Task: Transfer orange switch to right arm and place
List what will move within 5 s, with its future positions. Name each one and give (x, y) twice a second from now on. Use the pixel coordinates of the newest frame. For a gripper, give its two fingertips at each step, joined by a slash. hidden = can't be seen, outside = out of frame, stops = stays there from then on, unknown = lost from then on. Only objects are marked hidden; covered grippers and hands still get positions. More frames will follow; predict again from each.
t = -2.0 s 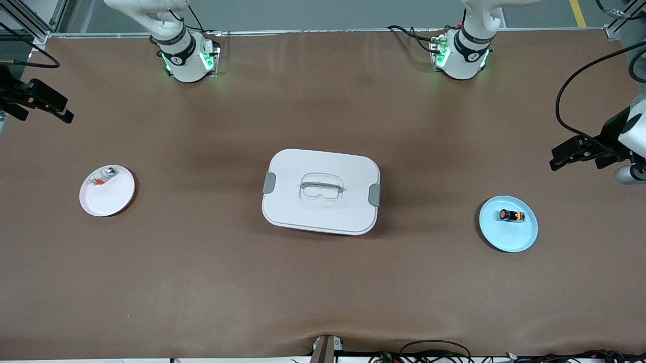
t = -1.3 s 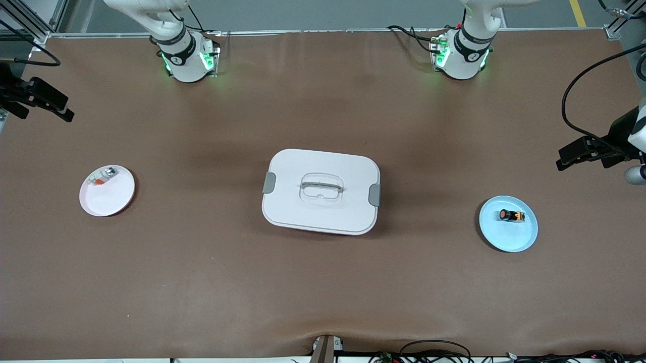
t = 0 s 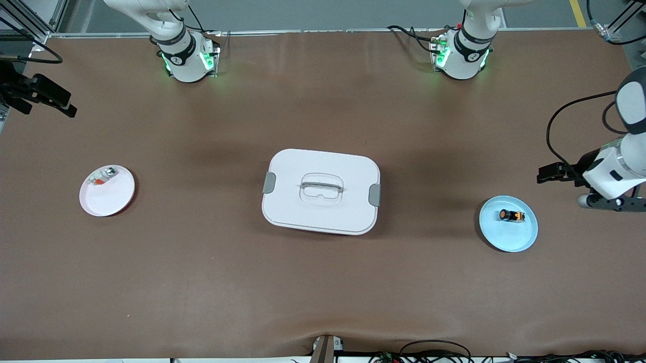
robot's left gripper: (540, 181)/(575, 183) (536, 188)/(568, 191) (524, 199)/(554, 203) (515, 205)/(543, 210) (508, 206)/(535, 211) (506, 207)/(532, 212) (501, 213)/(527, 217) (500, 214)/(526, 218) (502, 215)/(521, 218) (503, 216)/(522, 218) (506, 220)/(526, 222)

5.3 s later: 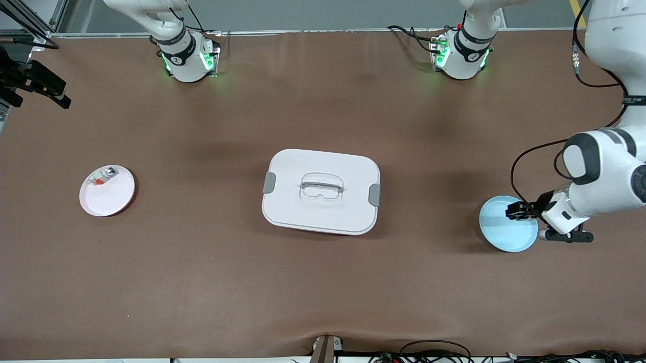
orange and black switch: (518, 213) (504, 197) (471, 174) (416, 152) (362, 140) (306, 129) (269, 129) (251, 127) (248, 126) stops
robot's left gripper: (509, 214)/(529, 216) (499, 198)/(520, 196) (464, 174)/(485, 169) (409, 154)/(430, 144) (357, 139)/(376, 127) (299, 133)/(315, 119) (260, 134)/(273, 118) (243, 141)/(252, 123) (238, 141)/(245, 121) stops
robot's right gripper: (22, 104)/(67, 105) (21, 104)/(66, 106) (9, 101)/(53, 103) (10, 99)/(53, 101) (41, 102)/(79, 101) (104, 102)/(129, 96) (151, 92)/(168, 77) (184, 108)/(203, 90) (189, 115)/(210, 98) (204, 115)/(226, 99) (230, 119)/(253, 105)

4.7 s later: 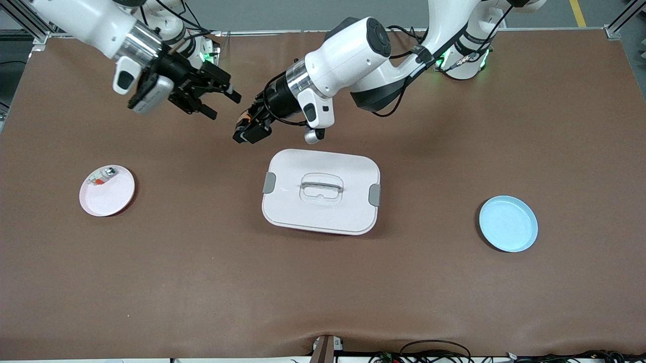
orange and black switch: (244, 125) (244, 125) (243, 125) (243, 125) (243, 125) (243, 125) (243, 125) (243, 125) (242, 125) (241, 125) (223, 130)
robot's right gripper: (217, 116)/(240, 101) (230, 119)/(253, 106) (230, 124)/(254, 110) (226, 131)/(250, 118) (224, 134)/(248, 121) (230, 138)/(254, 126) (239, 137)/(259, 127) (244, 133)/(260, 124) (243, 130)/(257, 122) (245, 129)/(256, 122) (235, 125)/(246, 118)

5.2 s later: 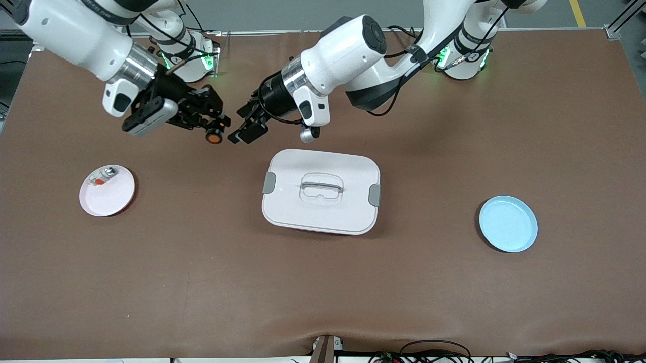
orange and black switch: (214, 132) (203, 137) (181, 137) (151, 134) (131, 131) (120, 131) (109, 130) (104, 138) (105, 150) (104, 163) (99, 174)
robot's left gripper: (230, 139)/(238, 116) (235, 145)/(244, 119) (247, 132)/(266, 115) (271, 126)/(300, 116) (324, 124)/(359, 119) (393, 117)/(434, 118) (475, 127)/(518, 129) (546, 135)/(589, 136) (550, 139)/(592, 139) (552, 143)/(592, 143) (557, 146)/(599, 144)
robot's right gripper: (218, 130)/(230, 124) (208, 134)/(220, 128) (183, 134)/(196, 128) (150, 130)/(165, 126) (126, 126)/(141, 122) (107, 122)/(122, 118) (100, 122)/(115, 118) (100, 136)/(114, 129) (101, 155)/(112, 145) (97, 168)/(105, 157) (92, 183)/(97, 171)

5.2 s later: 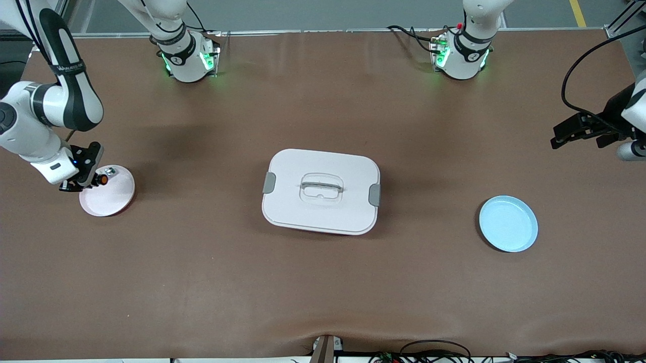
orange and black switch: (97, 178) (103, 185) (107, 188) (109, 190) (111, 192) stops
robot's left gripper: (554, 145)/(597, 144) (541, 144)/(584, 144) (543, 145)/(586, 144) (542, 145)/(585, 144) (543, 145)/(587, 144) (551, 145)/(596, 144) (568, 151)/(610, 148) (562, 151)/(604, 148) (556, 145)/(598, 143) stops
robot's right gripper: (88, 186)/(93, 175) (95, 195)/(99, 184) (101, 196)/(104, 185) (102, 197)/(105, 187) (105, 199)/(108, 189) (100, 205)/(106, 187) (91, 204)/(100, 179) (78, 201)/(90, 176) (65, 184)/(84, 160) (54, 169)/(82, 150) (56, 153)/(91, 145)

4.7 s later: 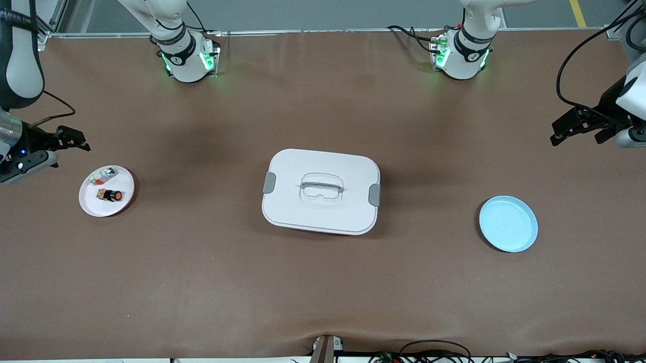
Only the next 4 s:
robot's right gripper: (57, 164)/(87, 149) (57, 150)/(92, 145) (58, 140)/(95, 141) (50, 130)/(87, 135) (49, 117)/(86, 125) (48, 115)/(85, 123) (57, 114)/(94, 121) (53, 117)/(90, 123) (48, 123)/(86, 125)

